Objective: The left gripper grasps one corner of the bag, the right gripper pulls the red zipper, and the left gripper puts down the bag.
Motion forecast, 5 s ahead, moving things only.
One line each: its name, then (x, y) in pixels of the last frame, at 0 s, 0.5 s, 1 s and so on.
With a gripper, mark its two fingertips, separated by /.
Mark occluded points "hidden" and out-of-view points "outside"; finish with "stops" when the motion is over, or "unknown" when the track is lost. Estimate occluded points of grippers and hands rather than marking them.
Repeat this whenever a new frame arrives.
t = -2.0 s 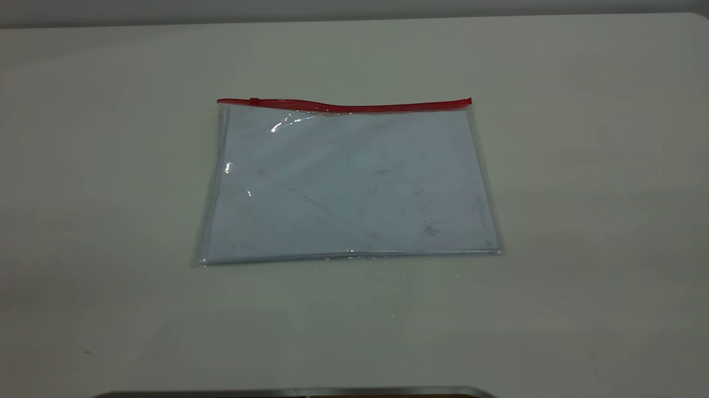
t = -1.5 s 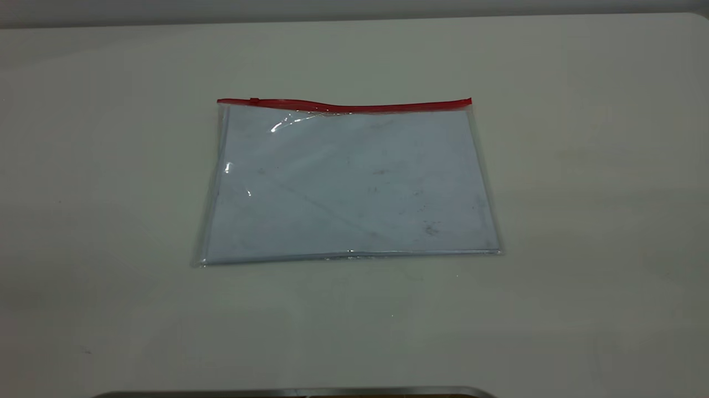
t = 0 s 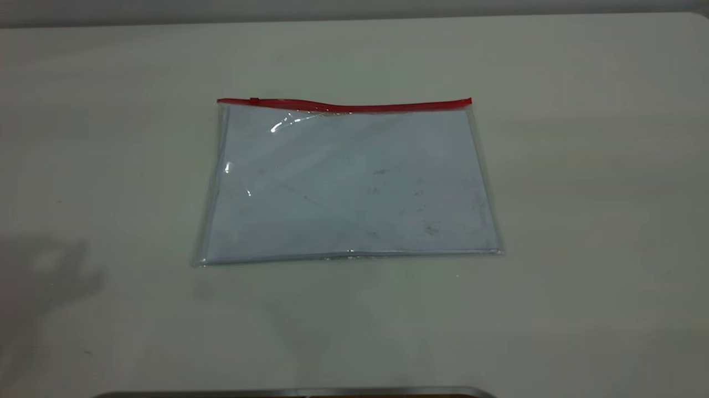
clear plastic bag with red zipper: (349, 180) (349, 180) (349, 180) (350, 181) (350, 181) (350, 181) (353, 185) (356, 190) (362, 203) (368, 211) (368, 211)
robot's left gripper: outside (40, 47)/(89, 37) (153, 87)/(187, 80) (225, 120)/(253, 116) (225, 125)/(254, 120) (225, 128)/(254, 121) (252, 131)/(261, 129) (287, 93)/(288, 94) (314, 100)/(313, 103) (334, 103)/(332, 106) (333, 102)/(332, 105)
robot's right gripper: outside outside outside outside outside outside outside outside (605, 45)/(653, 24) (518, 86)/(553, 60) (448, 95)/(478, 66)

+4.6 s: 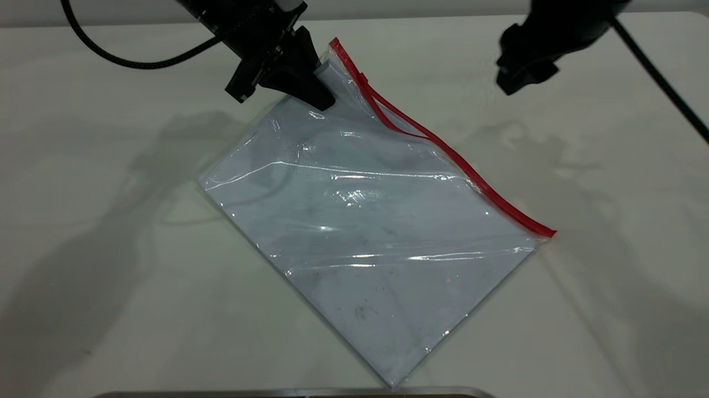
clear plastic bag with red zipper: (369, 212) (368, 211) (367, 210) (367, 210) (367, 210) (367, 210) (369, 209) (371, 206) (374, 204) (378, 194) (382, 179)
robot's left gripper: (334, 103)/(332, 106) (333, 101)/(332, 104) (336, 101)/(334, 104) (336, 100)/(335, 103) (336, 100)/(335, 103) (337, 100)/(335, 103) (337, 100)/(336, 103) (341, 96)/(340, 100) (346, 93)/(345, 96) (356, 72)/(355, 75) (331, 57)/(331, 59)
robot's right gripper: (505, 86)/(539, 59) (432, 98)/(461, 68) (375, 112)/(401, 84) (354, 90)/(380, 63) (329, 70)/(350, 54) (332, 67)/(345, 57) (349, 79)/(364, 69) (357, 77)/(360, 75) (379, 86)/(380, 85) (430, 90)/(431, 89) (497, 123)/(498, 123)

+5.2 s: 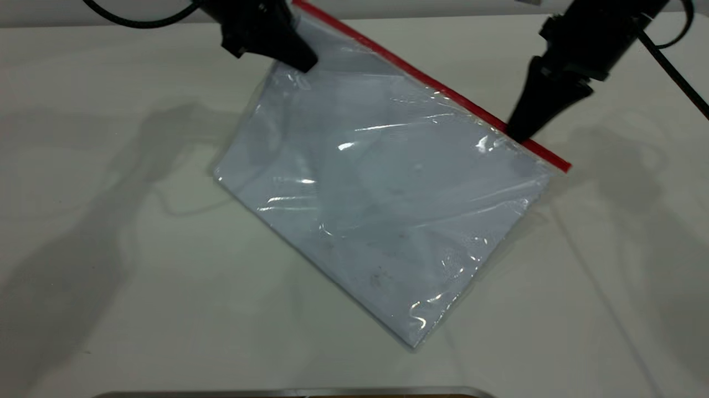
clear plastic bag with red zipper: (383, 172) (372, 180) (361, 188) (349, 195) stops
robot's left gripper: (313, 64)/(313, 66) (295, 81)/(295, 83) (287, 68)/(288, 80) outside outside outside outside outside outside outside outside
robot's right gripper: (518, 135)/(519, 134) (557, 161)/(559, 161) (542, 147)/(561, 141) (532, 6)/outside outside outside outside outside outside outside outside

